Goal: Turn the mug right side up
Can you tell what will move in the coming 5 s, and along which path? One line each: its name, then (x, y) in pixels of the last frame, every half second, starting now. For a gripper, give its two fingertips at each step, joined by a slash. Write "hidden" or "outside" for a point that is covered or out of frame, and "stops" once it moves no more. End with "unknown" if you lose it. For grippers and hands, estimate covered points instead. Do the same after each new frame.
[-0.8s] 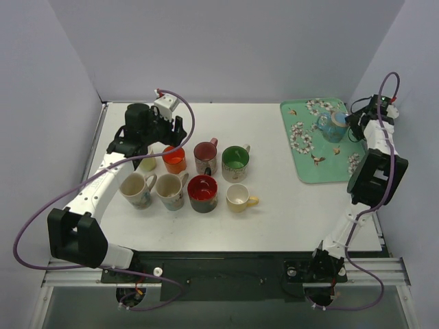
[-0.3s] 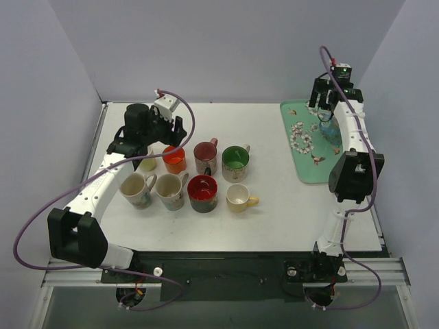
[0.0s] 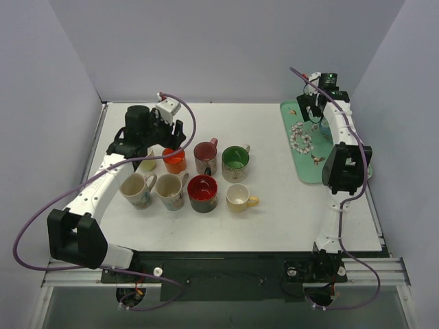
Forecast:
blue mug with yellow interior: (333, 129) (333, 129) (341, 128) (334, 140) (329, 149) (323, 153) (326, 151) (309, 138) (262, 121) (237, 118) (221, 118)
robot's left gripper: (172, 129)/(185, 137) (172, 133)/(185, 141) (171, 132)/(184, 140) (172, 132)/(184, 140) (172, 133)/(184, 140) (174, 129)/(186, 137) (178, 129)/(190, 137) (197, 125)/(207, 133) (218, 115)/(221, 124) (218, 117)/(221, 126) (222, 128)/(222, 128)
robot's right gripper: (308, 118)/(329, 110) (319, 124)/(338, 109) (327, 130)/(334, 122) (329, 145)/(333, 139) (329, 153)/(331, 149) (319, 146)/(322, 143) (321, 145)/(325, 142) (315, 125)/(319, 123) (260, 107)/(265, 103) (237, 108)/(241, 104) (225, 107)/(228, 102)

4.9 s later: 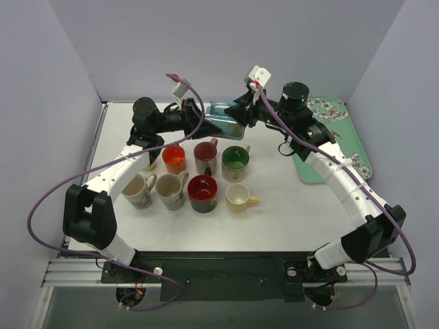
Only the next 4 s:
blue mug with yellow interior: (226, 119) (189, 109) (161, 130) (133, 154) (115, 169) stops
robot's left gripper: (222, 128)/(222, 130) (195, 114)/(197, 114) (113, 147)/(115, 147) (124, 175)/(126, 175) (125, 172)/(129, 172) (113, 151)/(125, 151) (98, 171)/(121, 166) (90, 189)/(112, 180) (95, 194)/(118, 185)
robot's right gripper: (225, 108)/(228, 104) (228, 95)/(250, 78) (242, 103)/(267, 92) (257, 104)/(284, 96) (267, 104)/(296, 97) (288, 115)/(318, 112) (306, 173)/(333, 178) (312, 182)/(338, 191) (313, 181)/(338, 190)

